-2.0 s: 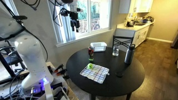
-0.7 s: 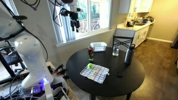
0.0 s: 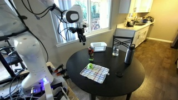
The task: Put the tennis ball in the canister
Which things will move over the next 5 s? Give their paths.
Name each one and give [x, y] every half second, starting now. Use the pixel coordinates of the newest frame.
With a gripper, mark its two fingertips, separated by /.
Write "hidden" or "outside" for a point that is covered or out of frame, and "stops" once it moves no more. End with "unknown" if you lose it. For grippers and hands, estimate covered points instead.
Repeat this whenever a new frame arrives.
gripper: [84, 45]/[81, 42] [88, 55]/[86, 52] [90, 61]/[87, 57] [90, 61]/[88, 58] [89, 63]/[87, 59] [90, 65]/[87, 61] [90, 66]/[88, 62] [90, 67]/[87, 63] [90, 69]/[86, 65] [91, 68]/[88, 65] [91, 69]/[88, 67]

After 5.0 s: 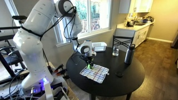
green tennis ball: [90, 66] [91, 65] [91, 60] [90, 54] [90, 51] [89, 48] [89, 46] [90, 46] [90, 46] stops
gripper: [91, 69]/[88, 67] [92, 68]/[89, 66] [93, 62]/[90, 61] [91, 56]/[88, 55] [90, 53]/[88, 52] [90, 51]/[87, 49] [90, 48]/[87, 47] [91, 48]/[88, 46] stops

